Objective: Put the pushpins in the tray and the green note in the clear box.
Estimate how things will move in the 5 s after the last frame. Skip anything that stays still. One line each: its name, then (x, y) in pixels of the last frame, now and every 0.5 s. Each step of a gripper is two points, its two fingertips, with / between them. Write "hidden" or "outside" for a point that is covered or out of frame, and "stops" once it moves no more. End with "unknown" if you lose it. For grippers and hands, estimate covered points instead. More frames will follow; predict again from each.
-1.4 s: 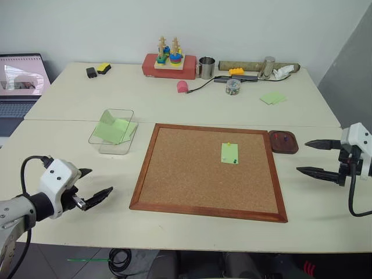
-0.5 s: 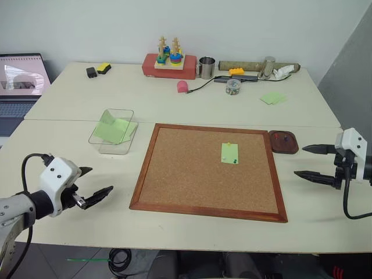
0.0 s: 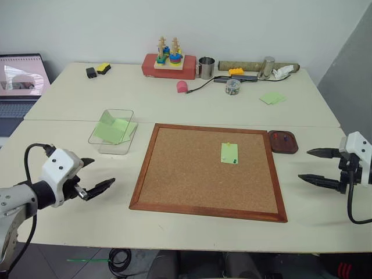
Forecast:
yellow pushpin: (229, 144) (229, 144) (229, 144) (229, 144) (229, 144) (229, 144) (228, 138) (240, 127) hidden hidden (279, 134)
left gripper: (95, 160)/(115, 179) (139, 162)/(152, 174) (184, 164)/(188, 168) (201, 166)/(202, 168) stops
right gripper: (306, 152)/(298, 176) (285, 144)/(274, 166) (263, 136)/(250, 156) (244, 132)/(233, 148) (234, 136)/(226, 146) (229, 141)/(227, 144) (226, 136)/(226, 138) (239, 125)/(238, 127) (275, 127)/(274, 130) (281, 129)/(277, 135) (267, 137)/(258, 146)

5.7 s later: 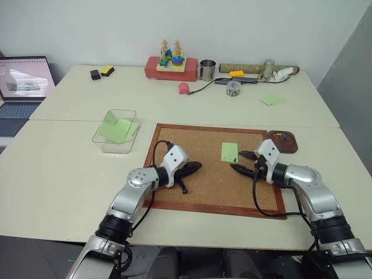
green pushpin: (235, 160) (235, 160) (235, 160) (234, 148) hidden hidden hidden hidden hidden (284, 138) (284, 138)
clear pushpin: (224, 159) (224, 159) (224, 159) (224, 159) (224, 159) (224, 159) (224, 159) (224, 159) (224, 159) (224, 156) (223, 143)
green paper note: (230, 152) (230, 152) (230, 152) (230, 152) (230, 152) (231, 152) (231, 152) (231, 152) (231, 152) (231, 149) (229, 134)
left gripper: (201, 164)/(202, 166) (201, 164)/(202, 166) (201, 164)/(202, 166) (201, 164)/(202, 166) (202, 164)/(203, 166) (202, 164)/(203, 166) (202, 164)/(203, 166) (202, 164)/(203, 166) (202, 164)/(203, 166) (201, 163)/(202, 165) (197, 154)/(201, 157)
right gripper: (238, 152)/(230, 164) (234, 156)/(230, 162) (233, 158)/(232, 160) (241, 144)/(240, 145) (275, 133)/(273, 136) (284, 135)/(279, 140) (268, 133)/(258, 140) (238, 145)/(229, 156) (228, 152)/(224, 157) (222, 153)/(221, 155) (221, 142)/(220, 144)

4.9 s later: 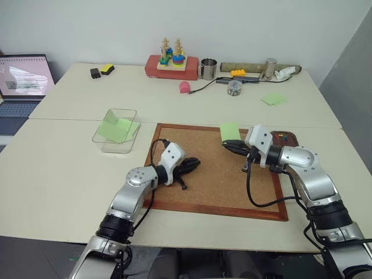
clear pushpin: (224, 144) (216, 143) (210, 146) (209, 146) (207, 142) hidden hidden hidden hidden hidden hidden
green paper note: (231, 135) (221, 129) (214, 130) (212, 132) (211, 137) (210, 138) (209, 140) (173, 126) (113, 110) (101, 119) (109, 126)
left gripper: (198, 159)/(201, 162) (193, 135)/(203, 137) (206, 135)/(215, 136) (211, 135)/(213, 136) (210, 141)/(211, 142) (210, 141)/(211, 142) (209, 141)/(210, 143) (173, 128)/(175, 130) (116, 113)/(118, 114) (102, 119)/(110, 124) (101, 121)/(121, 133)
right gripper: (223, 142)/(222, 144) (214, 141)/(214, 144) (208, 144)/(208, 147) (206, 144)/(206, 147) (214, 140)/(214, 144) (262, 140)/(262, 143) (282, 136)/(277, 140) (260, 122)/(251, 135) (220, 110)/(212, 135) (219, 116)/(213, 141) (237, 121)/(231, 145)

